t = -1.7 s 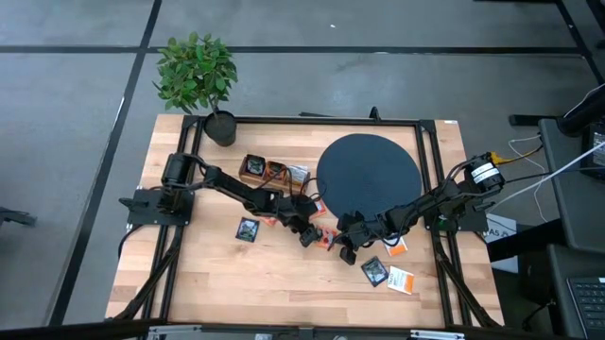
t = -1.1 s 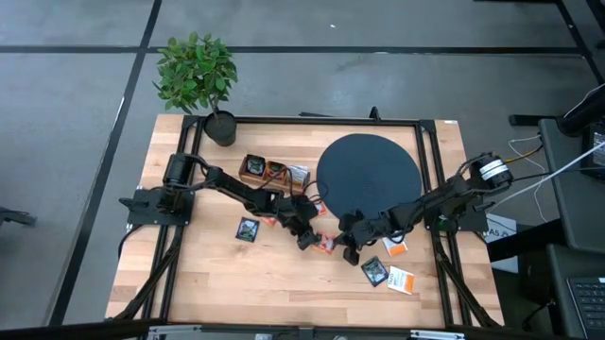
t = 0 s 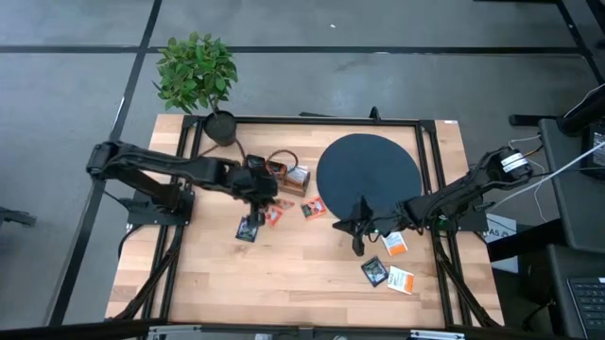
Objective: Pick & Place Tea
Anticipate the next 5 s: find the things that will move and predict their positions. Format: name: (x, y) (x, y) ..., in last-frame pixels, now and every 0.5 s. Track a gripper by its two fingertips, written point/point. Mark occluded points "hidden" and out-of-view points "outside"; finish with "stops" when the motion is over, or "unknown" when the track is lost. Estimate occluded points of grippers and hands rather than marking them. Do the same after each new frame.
red tea packet: (282, 204) (279, 189) (276, 174) (274, 170) (274, 170) hidden hidden hidden hidden hidden (273, 170)
robot's left gripper: (275, 204)/(275, 204) (267, 174)/(267, 174) (265, 175)/(265, 175) (264, 169)/(264, 169) (266, 168)/(266, 168) (266, 168)/(266, 169) (268, 163)/(267, 166) (270, 168)/(270, 168) (281, 197)/(281, 197) (287, 231)/(287, 231) (289, 237)/(289, 237)
robot's right gripper: (333, 226)/(333, 226) (332, 225)/(332, 225) (332, 226)/(332, 225) (332, 226)/(332, 225) (333, 226)/(333, 225) (333, 226)/(333, 225) (333, 226)/(333, 225) (333, 225)/(333, 224) (331, 240)/(331, 239) (349, 262)/(349, 262) (372, 279)/(372, 279)

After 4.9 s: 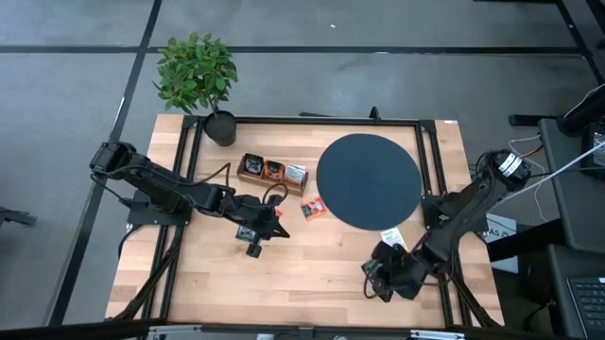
black tea packet: (374, 271) (374, 271) (374, 271) (370, 269) (356, 257) (341, 245) (326, 243) (320, 240) (319, 239) stops
robot's left gripper: (289, 237)/(289, 237) (289, 237)/(289, 237) (289, 237)/(289, 237) (290, 234)/(290, 234) (292, 228)/(291, 231) (292, 225)/(294, 235) (299, 225)/(303, 233) (308, 229)/(311, 238) stops
robot's right gripper: (370, 278)/(370, 278) (381, 279)/(381, 279) (380, 278)/(380, 278) (372, 270)/(372, 270) (353, 255)/(353, 255) (345, 247)/(345, 246) (331, 248)/(332, 248) (325, 244)/(325, 244) stops

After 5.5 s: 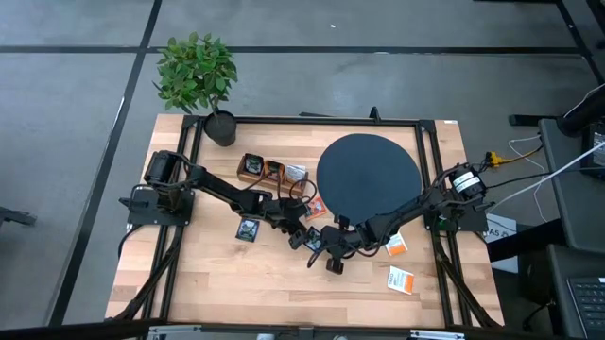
black tea packet: (314, 239) (313, 239) (313, 240) (305, 237) (278, 210) (257, 174) (253, 165) stops
robot's left gripper: (307, 232)/(310, 237) (308, 234)/(310, 237) (309, 237)/(309, 238) (305, 237)/(305, 237) (274, 208)/(274, 208) (253, 177)/(253, 177) (250, 165)/(249, 165) (249, 166)/(249, 166) (250, 168)/(250, 168) (250, 168)/(250, 168) (253, 163)/(252, 166)
robot's right gripper: (322, 247)/(322, 246) (321, 246)/(321, 245) (320, 244)/(320, 244) (323, 240)/(323, 240) (326, 237)/(326, 237) (330, 233)/(330, 233) (330, 232)/(330, 232) (329, 228)/(329, 227) stops

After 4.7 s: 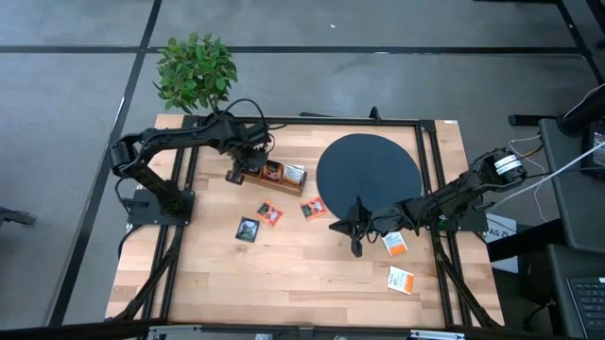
robot's left gripper: (250, 165)/(250, 165) (253, 162)/(252, 167) (257, 151)/(256, 156) (255, 150)/(255, 151) (265, 168)/(265, 168) (278, 198)/(278, 198) (283, 212)/(283, 213) (291, 218)/(291, 219) stops
robot's right gripper: (329, 227)/(329, 227) (329, 227)/(329, 227) (329, 227)/(329, 227) (329, 227)/(329, 227) (329, 227)/(329, 227) (329, 227)/(329, 227) (329, 216)/(329, 215) (325, 208)/(325, 207) (321, 204)/(321, 204) (318, 205)/(318, 205) (319, 216)/(319, 216)

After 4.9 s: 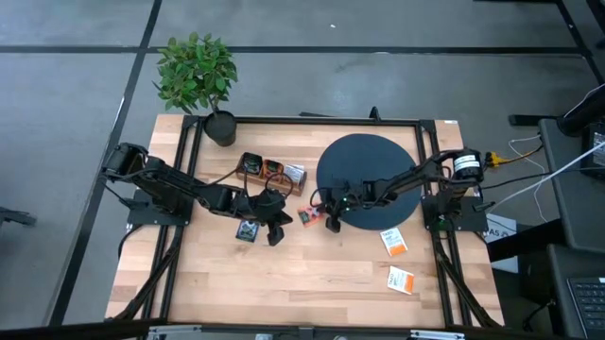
red tea packet: (310, 214) (311, 222) (311, 227) (311, 227) (310, 226) (310, 226) (310, 226) (311, 228) (310, 229) (293, 214) (275, 192)
robot's left gripper: (292, 220)/(293, 221) (291, 219)/(294, 223) (294, 225)/(300, 229) (296, 224)/(301, 227) (297, 225)/(303, 228) (301, 225)/(307, 228) (303, 225)/(306, 227) (304, 225)/(305, 226) (305, 231)/(305, 232) (286, 219)/(286, 219) (262, 188)/(262, 188)
robot's right gripper: (318, 212)/(318, 212) (319, 222)/(319, 222) (320, 225)/(320, 224) (318, 224)/(318, 224) (317, 224)/(317, 224) (317, 224)/(318, 224) (317, 224)/(317, 224) (315, 224)/(315, 224) (314, 221)/(314, 220) (314, 220)/(314, 220) (309, 229)/(309, 229)

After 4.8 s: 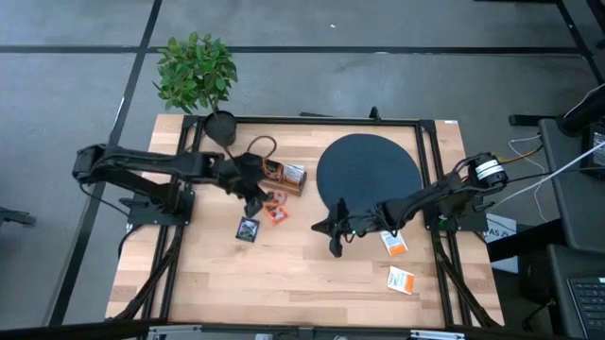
red tea packet: (276, 197) (275, 185) (273, 172) hidden hidden hidden hidden hidden hidden (271, 169) (271, 169)
robot's left gripper: (270, 200)/(270, 200) (261, 178)/(261, 179) (264, 169)/(264, 169) (262, 168)/(262, 168) (263, 169)/(262, 169) (264, 169)/(264, 170) (265, 168)/(264, 170) (264, 158)/(262, 161) (272, 167)/(272, 167) (284, 206)/(284, 206) (287, 233)/(287, 234)
robot's right gripper: (312, 228)/(312, 228) (313, 227)/(313, 227) (321, 224)/(321, 224) (322, 226)/(322, 225) (322, 226)/(322, 225) (323, 226)/(323, 225) (323, 226)/(323, 226) (323, 226)/(323, 226) (323, 227)/(323, 227) (332, 242)/(332, 241) (350, 263)/(350, 263)

